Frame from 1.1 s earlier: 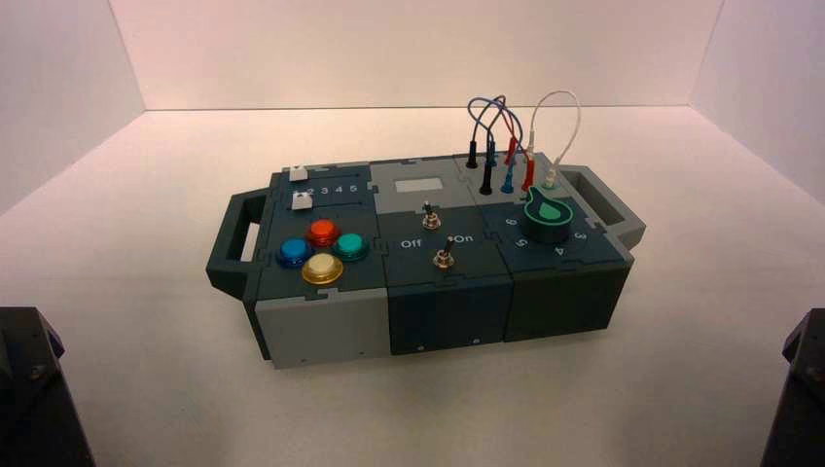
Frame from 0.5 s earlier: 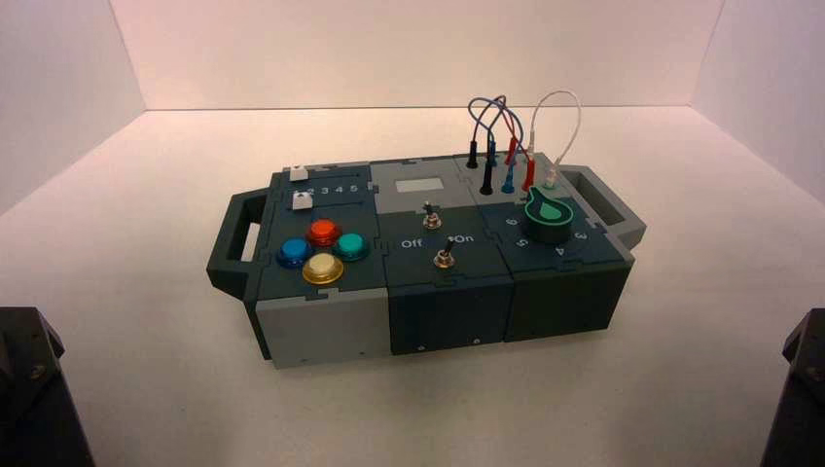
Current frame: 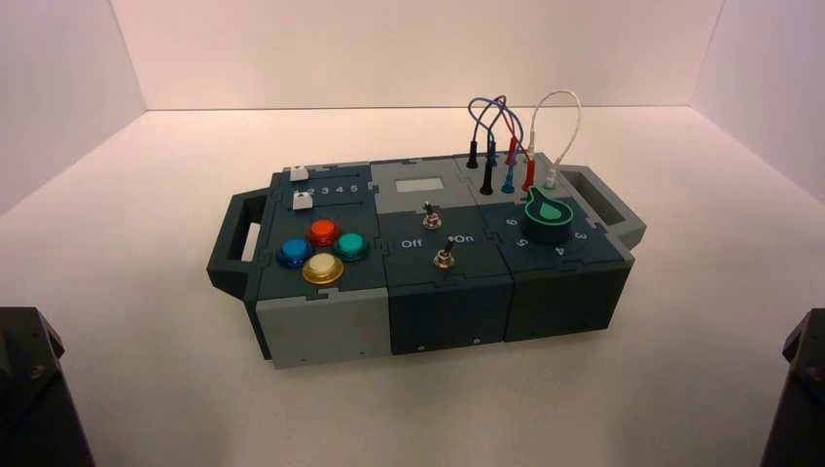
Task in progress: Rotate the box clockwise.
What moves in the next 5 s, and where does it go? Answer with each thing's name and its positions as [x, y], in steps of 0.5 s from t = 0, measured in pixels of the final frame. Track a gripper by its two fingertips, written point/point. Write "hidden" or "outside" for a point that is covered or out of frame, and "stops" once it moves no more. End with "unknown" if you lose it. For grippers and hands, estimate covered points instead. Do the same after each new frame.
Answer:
robot's left gripper: outside outside [295, 212]/[296, 212] [256, 293]/[256, 293] [291, 346]/[292, 346] [293, 360]/[294, 360] [300, 339]/[301, 340] [301, 341]/[301, 341] [305, 329]/[305, 329] [285, 288]/[285, 288] [285, 253]/[285, 253]
robot's right gripper: outside outside [526, 38]/[527, 38] [502, 82]/[502, 82] [491, 122]/[492, 122] [490, 138]/[491, 138] [494, 162]/[494, 162] [494, 169]/[495, 169] [498, 174]/[499, 174] [507, 181]/[508, 181] [513, 194]/[514, 194]

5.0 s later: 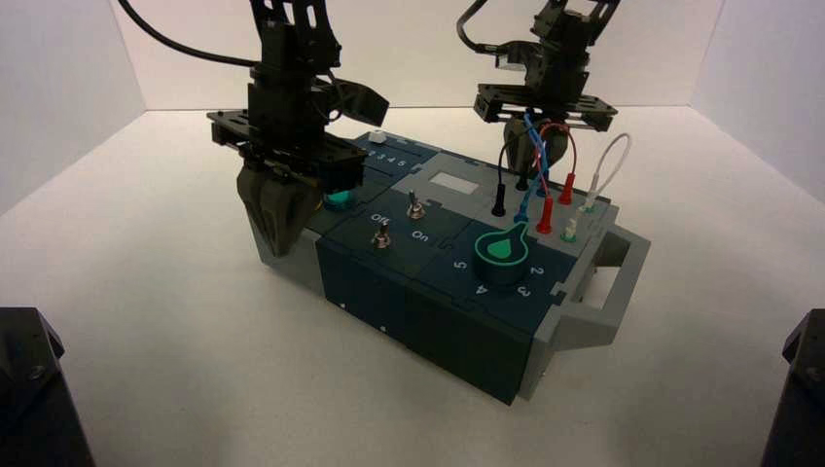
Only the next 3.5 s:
control box with buttons and wires: [438, 252] [439, 261] [435, 268] [428, 273] [404, 276] [383, 277] stops
robot's left gripper: [285, 253]/[285, 253] [289, 225]/[290, 225] [298, 217]/[298, 217] [302, 205]/[303, 205] [310, 189]/[311, 189] [307, 121]/[308, 122] [261, 64]/[261, 64] unknown
robot's right gripper: [513, 194]/[514, 194] [527, 214]/[527, 214] [531, 217]/[531, 217] [528, 235]/[528, 235] [518, 256]/[518, 256] [508, 222]/[509, 222] [524, 162]/[525, 162] unknown

